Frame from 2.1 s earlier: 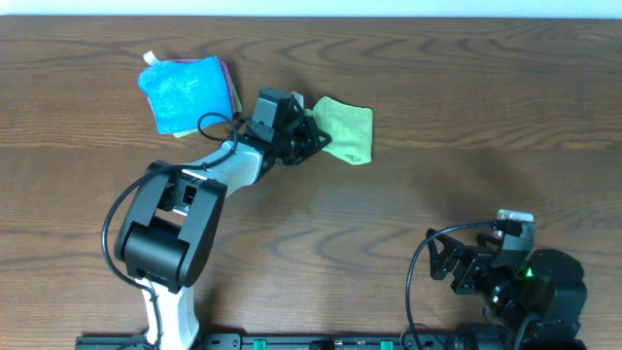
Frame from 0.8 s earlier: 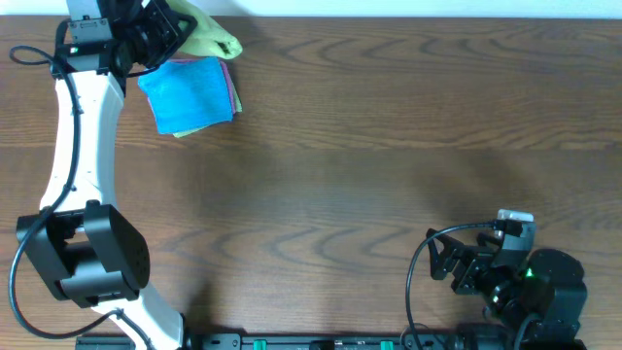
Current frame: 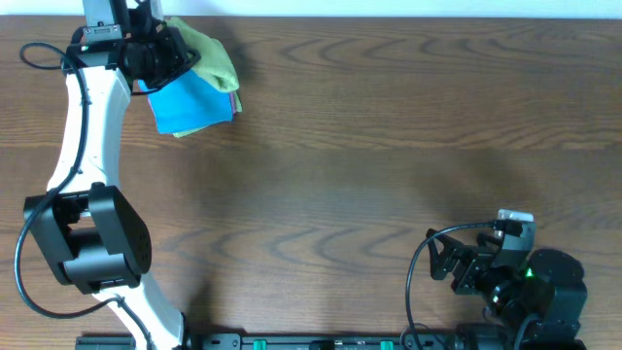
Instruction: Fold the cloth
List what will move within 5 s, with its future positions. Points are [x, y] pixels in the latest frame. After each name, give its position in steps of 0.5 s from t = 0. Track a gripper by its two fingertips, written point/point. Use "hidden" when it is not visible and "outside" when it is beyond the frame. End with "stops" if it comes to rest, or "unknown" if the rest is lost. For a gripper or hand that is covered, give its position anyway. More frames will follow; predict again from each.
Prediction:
light green cloth: [200, 55] [200, 66] [196, 71] [193, 73] [192, 75] [190, 76] [188, 78] [188, 78] [188, 78] [188, 78] [187, 88]
robot's left gripper: [194, 59]/[195, 59] [189, 78]/[190, 78] [171, 85]/[174, 84] [165, 90]/[177, 84] [155, 98]/[179, 89] [151, 101]/[179, 90] [131, 102]/[162, 88] [131, 85]/[159, 71] [162, 47]/[163, 47] [197, 64]/[197, 63] [197, 84]/[197, 84]

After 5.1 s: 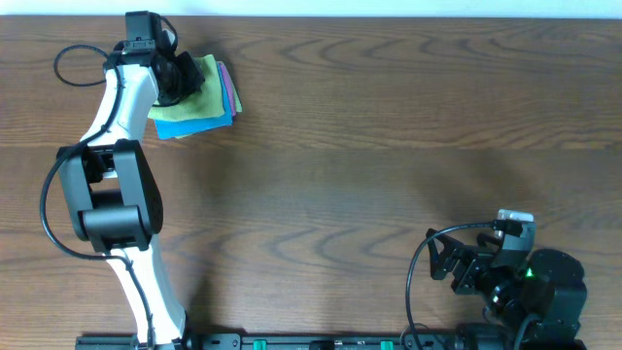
robot's left gripper: [196, 84]/[197, 84] [189, 64]/[191, 63] [186, 61]/[191, 58] [180, 50]/[186, 46] [175, 58]/[191, 50] [134, 68]/[181, 48] [119, 109]/[171, 90] [99, 132]/[158, 117] [115, 192]/[171, 178] [145, 238]/[195, 229] [157, 250]/[205, 244]

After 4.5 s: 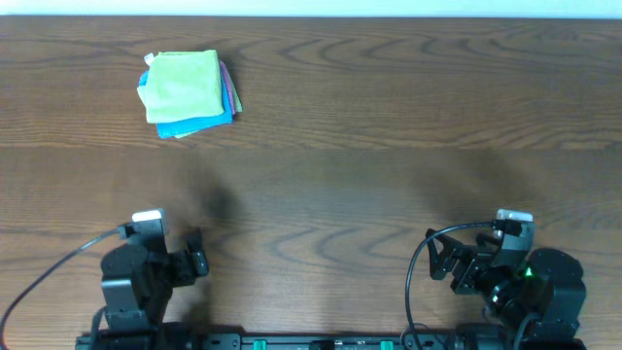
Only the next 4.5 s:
robot's left gripper: [147, 240]/[197, 231] [157, 250]/[205, 245] stops

